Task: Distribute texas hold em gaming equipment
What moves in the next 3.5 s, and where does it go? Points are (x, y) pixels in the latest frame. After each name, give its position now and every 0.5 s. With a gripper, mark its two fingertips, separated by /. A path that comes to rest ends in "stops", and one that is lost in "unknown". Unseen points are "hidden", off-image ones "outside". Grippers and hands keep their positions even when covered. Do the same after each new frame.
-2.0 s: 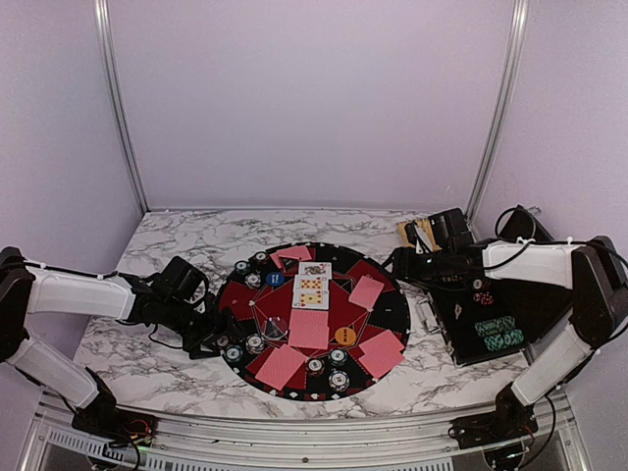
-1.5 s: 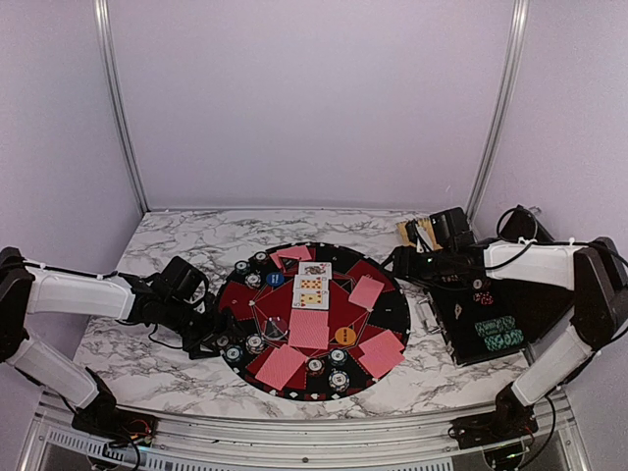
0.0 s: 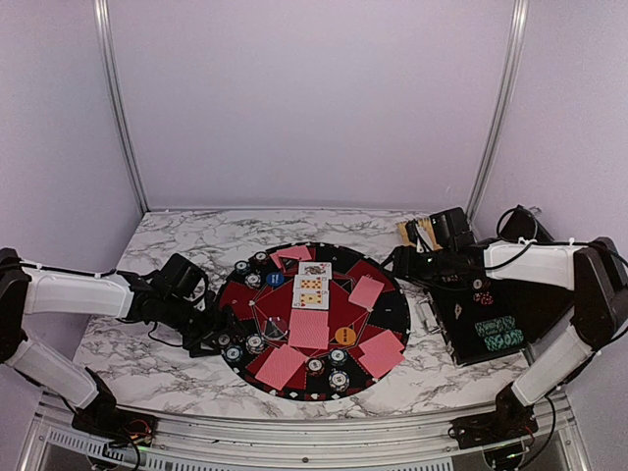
left gripper: (221, 351)/(239, 334) (221, 351)/(239, 334) (222, 350)/(240, 333) (224, 348)/(245, 330) (226, 345)/(251, 326) (223, 340)/(251, 322) (216, 316)/(242, 299) (222, 238)/(234, 228)
right gripper: (382, 265)/(391, 275) (382, 265)/(391, 275) (382, 266)/(391, 275) (382, 266)/(391, 275) (382, 266)/(391, 275) (382, 265)/(391, 274) (381, 256)/(391, 265) (382, 217)/(389, 227)

